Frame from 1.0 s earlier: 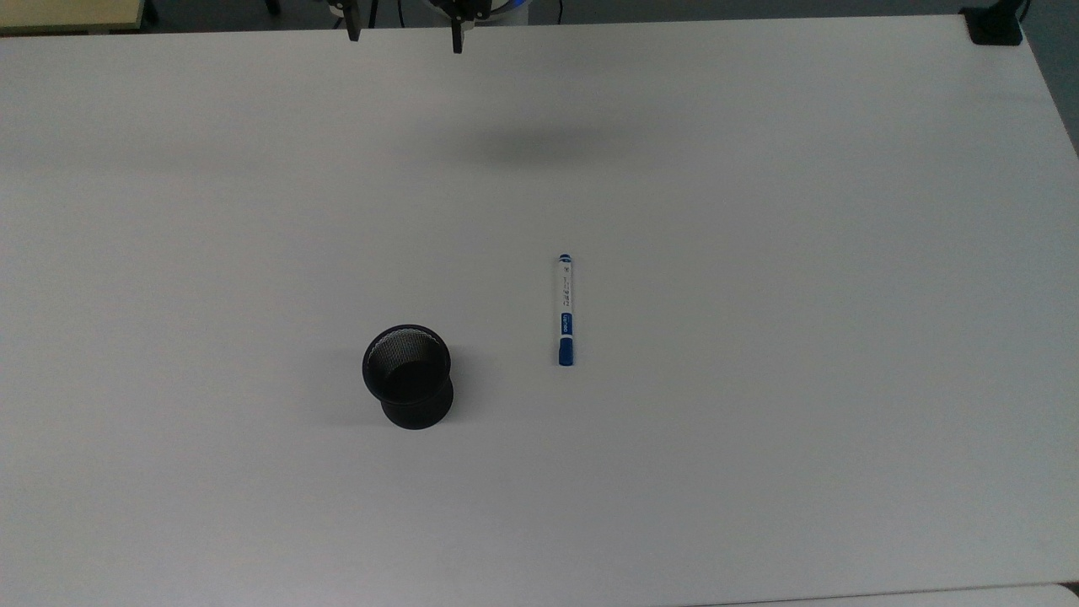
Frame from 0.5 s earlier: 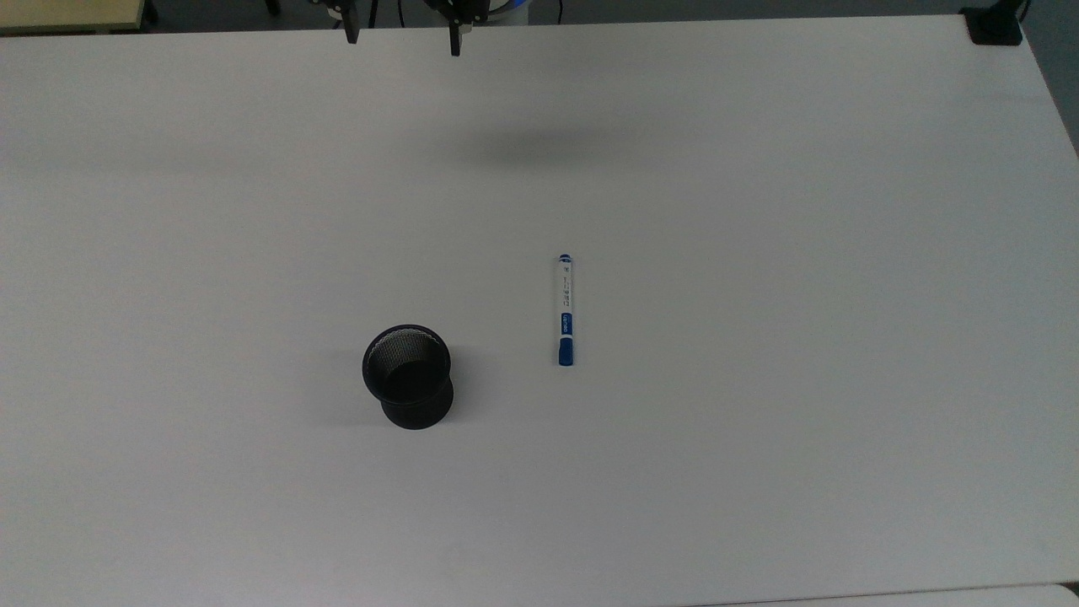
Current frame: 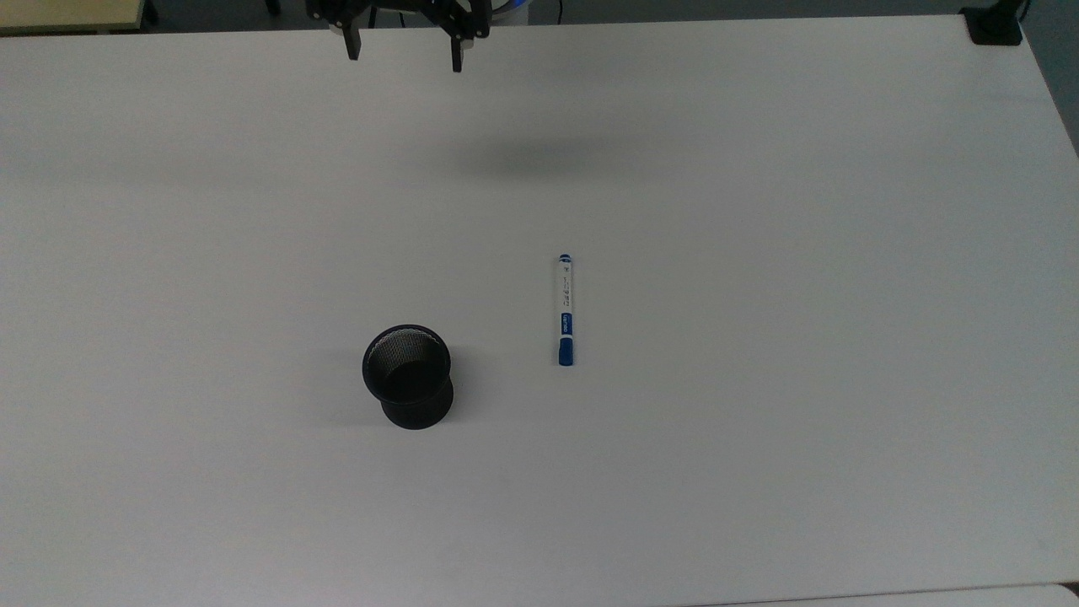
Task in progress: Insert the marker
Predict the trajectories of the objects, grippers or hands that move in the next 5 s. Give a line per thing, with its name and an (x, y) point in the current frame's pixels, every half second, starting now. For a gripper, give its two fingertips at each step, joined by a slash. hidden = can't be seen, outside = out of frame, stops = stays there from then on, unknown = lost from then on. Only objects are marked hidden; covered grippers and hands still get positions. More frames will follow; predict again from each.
blue and white marker: (566, 310) (566, 310) (566, 310) (566, 310) (566, 310) (567, 311) (564, 314) (515, 319) (419, 327) (383, 346) (391, 363)
gripper: (362, 57)/(455, 68) (424, 163)/(513, 173) (492, 267)/(571, 277) (529, 334)/(585, 344) (540, 347)/(585, 355) (554, 356)/(570, 358) (553, 360)/(567, 362) (494, 360)/(511, 364) (376, 366)/(394, 372) (352, 388)/(370, 394) (360, 404)/(378, 409)

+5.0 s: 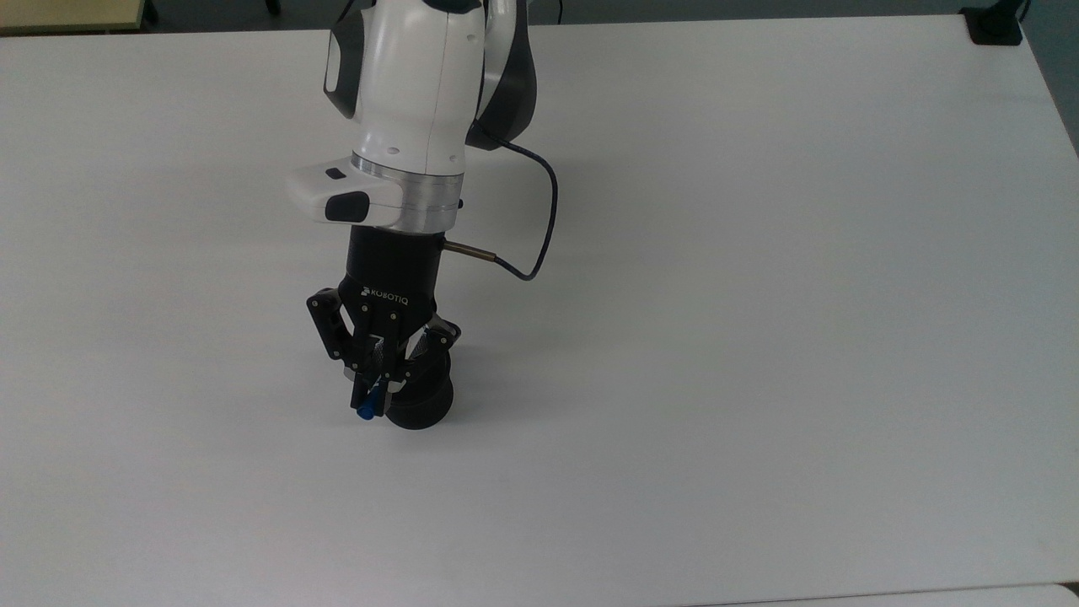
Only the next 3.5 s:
blue and white marker: (391, 363) (386, 370) (392, 381) (408, 383) stops
gripper: (360, 404)/(378, 409) (353, 414)/(370, 419) (359, 426)/(376, 431) (332, 411)/(404, 432) (317, 370)/(408, 402) (404, 222)/(493, 256) (414, 107)/(506, 121) (380, 60)/(473, 76)

